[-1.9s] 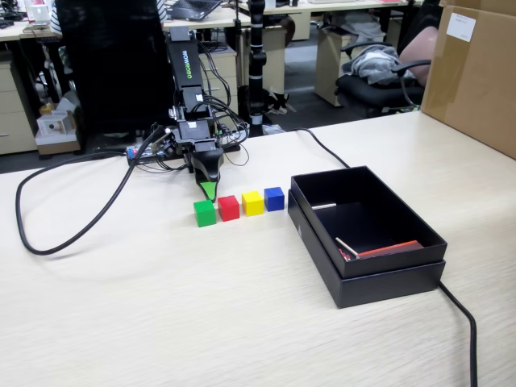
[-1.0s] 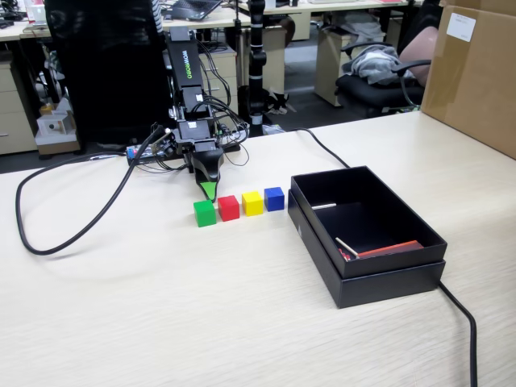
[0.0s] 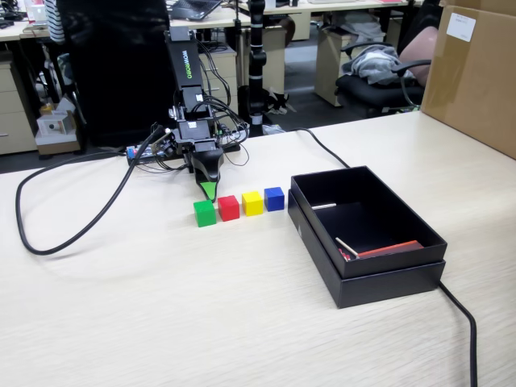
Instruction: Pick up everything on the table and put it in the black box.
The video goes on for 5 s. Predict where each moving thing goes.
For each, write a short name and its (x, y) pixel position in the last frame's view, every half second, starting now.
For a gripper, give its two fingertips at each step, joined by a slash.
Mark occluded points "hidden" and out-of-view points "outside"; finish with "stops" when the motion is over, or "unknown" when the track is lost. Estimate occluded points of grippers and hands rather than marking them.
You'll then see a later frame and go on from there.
green cube: (205, 213) (205, 213) (205, 213) (205, 213) (205, 213) (205, 213) (205, 198) (206, 180) (343, 167) (352, 223) (353, 222)
black robot gripper: (213, 202)/(214, 181) (213, 202)/(214, 181) (213, 202)/(214, 181) (211, 200)/(214, 183) (208, 196)/(212, 190) (202, 203)/(206, 208) (203, 196)/(206, 203) (206, 185)/(209, 193) (338, 174)/(360, 172) (337, 216)/(360, 210) (292, 137)/(322, 112)

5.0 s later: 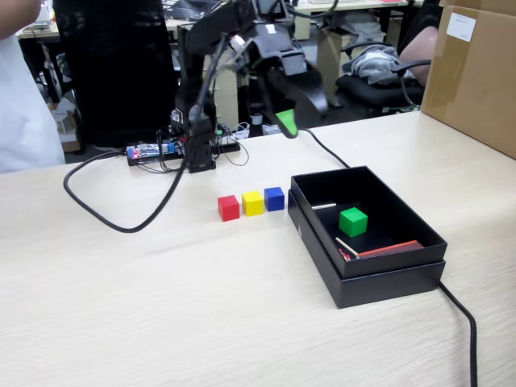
red cube: (228, 208) (228, 208) (228, 208) (228, 205) (243, 193) (320, 185) (323, 206) (322, 215) stops
black robot gripper: (292, 137)/(322, 112) (224, 179)/(239, 189) (226, 198)/(238, 209) (226, 207)/(234, 220) (241, 196)/(247, 205) (314, 187)/(331, 194) (318, 206)/(333, 216) (310, 182)/(332, 180) (265, 184)/(281, 190) (240, 190)/(251, 201) (246, 201)/(254, 212)

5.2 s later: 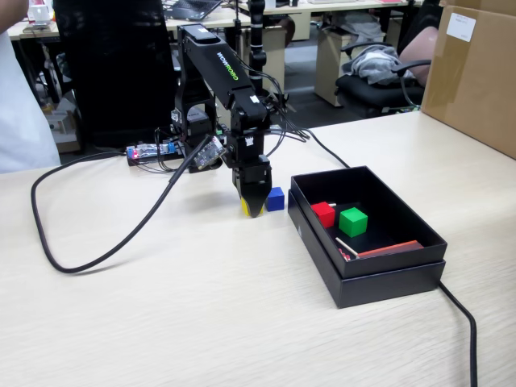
yellow cube: (252, 204) (298, 196) (344, 187) (353, 205) (356, 209) stops
blue cube: (274, 199) (274, 199) (274, 199) (274, 199) (274, 199) (274, 199) (274, 199) (271, 195) (272, 178) (324, 174) (327, 190)
black robot gripper: (248, 206)/(255, 217) (293, 198)/(306, 206) (338, 189)/(356, 195) (340, 198)/(367, 199) (294, 167)/(318, 164) (265, 163)/(279, 163) (264, 186)/(275, 196) (266, 197)/(274, 208) (267, 182)/(274, 191) (313, 174)/(330, 181) (311, 171)/(332, 173)

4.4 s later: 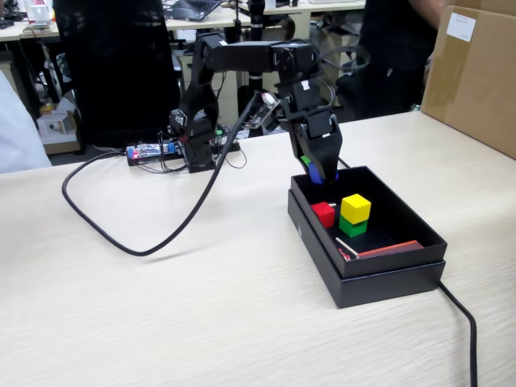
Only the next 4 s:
blue cube: (323, 171) (327, 187) (330, 202) stops
black robot gripper: (314, 174)/(330, 183) (311, 172)/(331, 175) (309, 169)/(333, 166) (252, 168)/(263, 162) (217, 175)/(219, 167) (215, 195)/(219, 177) (216, 202)/(221, 175) stops

